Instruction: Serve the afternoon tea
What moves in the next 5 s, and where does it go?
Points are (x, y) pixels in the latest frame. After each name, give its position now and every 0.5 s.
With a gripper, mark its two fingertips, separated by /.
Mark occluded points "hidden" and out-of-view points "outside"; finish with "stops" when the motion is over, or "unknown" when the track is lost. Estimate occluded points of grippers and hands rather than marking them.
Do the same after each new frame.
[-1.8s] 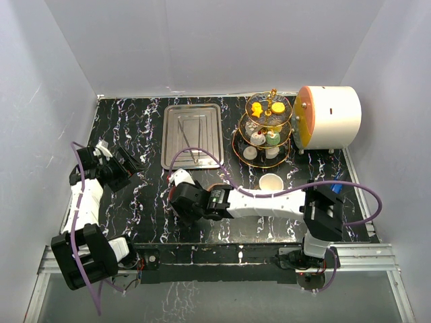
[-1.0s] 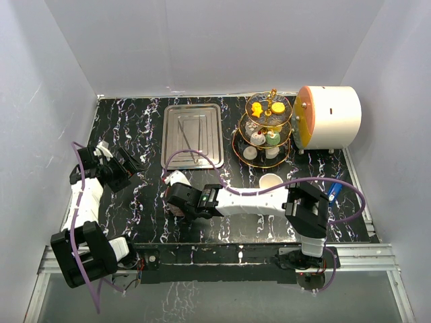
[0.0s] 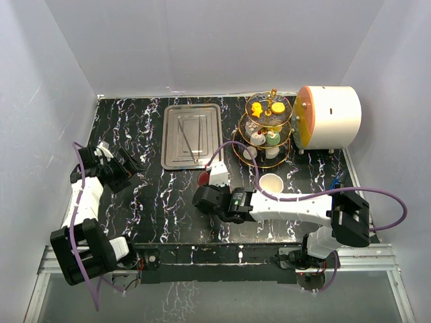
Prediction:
pink mug: (209, 188) (219, 187) (221, 188) (219, 189) (219, 190) (224, 190) (229, 189) (232, 189) stops
robot's right gripper: (212, 200)/(216, 199) (218, 199)/(222, 199) (220, 199)/(224, 199) (221, 202)/(226, 201) (222, 203)/(226, 202) (227, 204)/(232, 204) (234, 203)/(238, 203) (234, 202)/(238, 202) (232, 204)/(238, 204) stops

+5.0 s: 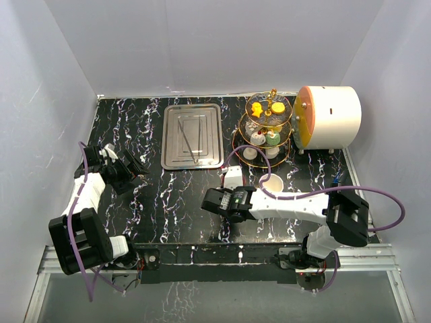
robot's left gripper: (135, 185)/(149, 171) (135, 185)/(149, 171) (135, 185)/(150, 171) (133, 182)/(148, 168) (132, 180)/(150, 168) (135, 163)/(156, 154) (133, 165)/(155, 157) (132, 167)/(154, 158) stops
robot's right gripper: (231, 205)/(236, 205) (229, 204)/(239, 203) (226, 195)/(246, 193) (231, 173)/(257, 172) (241, 153)/(267, 154) (232, 154)/(257, 151) (226, 180)/(244, 178) (224, 194)/(241, 194) (230, 197)/(239, 197) stops

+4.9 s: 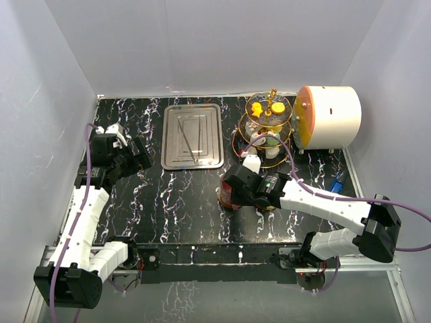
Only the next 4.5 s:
robot's left gripper: (131, 169)/(154, 160) (131, 169)/(154, 160) (132, 168)/(154, 159) (132, 168)/(154, 159) (131, 164)/(153, 155) (128, 160)/(151, 151) (119, 155)/(143, 145) (90, 145)/(117, 131) (86, 143)/(115, 132) (71, 130)/(102, 116)
robot's right gripper: (232, 199)/(238, 199) (232, 199)/(238, 199) (232, 201)/(238, 201) (233, 203)/(239, 203) (230, 200)/(245, 200) (237, 177)/(258, 177) (238, 163)/(263, 162) (292, 116)/(320, 124) (290, 99)/(318, 105) (291, 68)/(323, 70)

